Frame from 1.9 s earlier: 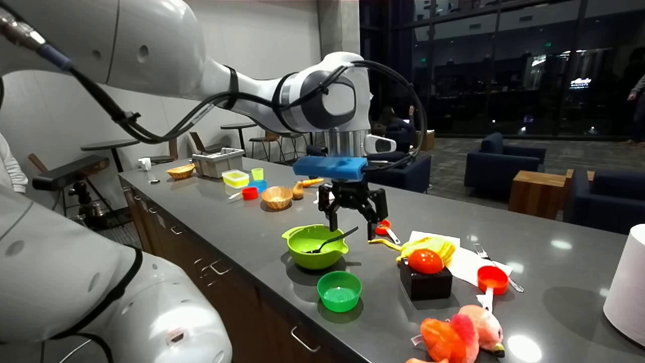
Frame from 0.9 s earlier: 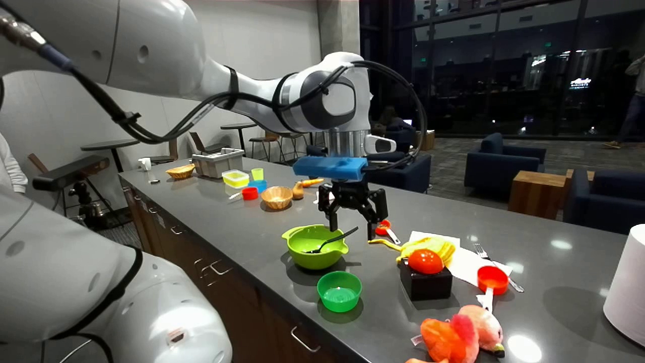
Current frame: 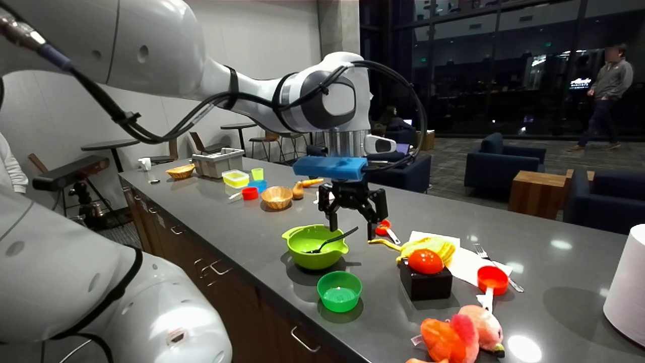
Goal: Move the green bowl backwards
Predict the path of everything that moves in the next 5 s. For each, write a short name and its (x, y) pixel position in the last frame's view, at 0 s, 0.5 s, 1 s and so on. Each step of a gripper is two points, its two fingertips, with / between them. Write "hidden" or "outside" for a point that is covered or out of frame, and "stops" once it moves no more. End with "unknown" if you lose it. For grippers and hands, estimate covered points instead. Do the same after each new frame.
gripper: (371, 239)/(336, 231) (369, 239)/(335, 231) (339, 234)/(314, 224) (325, 231)/(307, 221) (326, 232)/(308, 221) (326, 245)/(308, 232) (327, 266)/(307, 252) (328, 275)/(303, 264) (330, 281)/(303, 272) (328, 290)/(300, 282) (322, 290)/(306, 286)

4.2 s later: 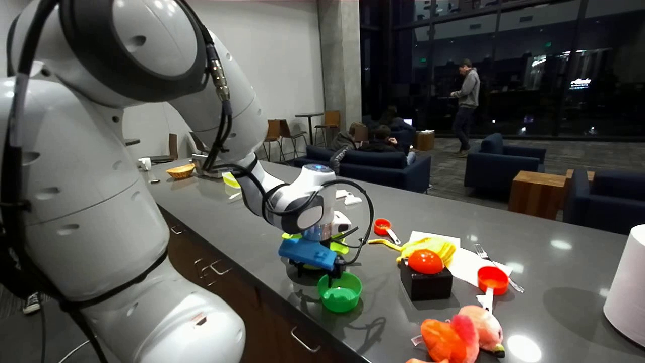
small green bowl: (340, 291) (337, 288) (335, 284) (333, 275) (333, 246) (339, 222) (358, 210) (375, 209) (381, 219) (383, 232) (381, 236)
gripper: (329, 285)/(302, 276) (327, 293)/(301, 285) (318, 288)/(309, 285) (318, 279)/(315, 279) (317, 253)/(316, 253) (320, 222)/(319, 222) (343, 215)/(342, 215) (362, 206)/(361, 206) (365, 221)/(364, 221) (367, 231)/(366, 231) (365, 234)/(364, 234)

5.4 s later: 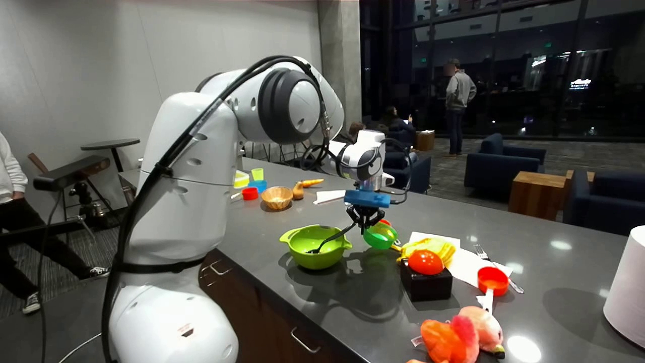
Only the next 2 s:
gripper: (364, 233)/(363, 233) (370, 232)/(358, 230) (380, 226)/(356, 224) (369, 201)/(345, 200) (363, 205)/(341, 201)

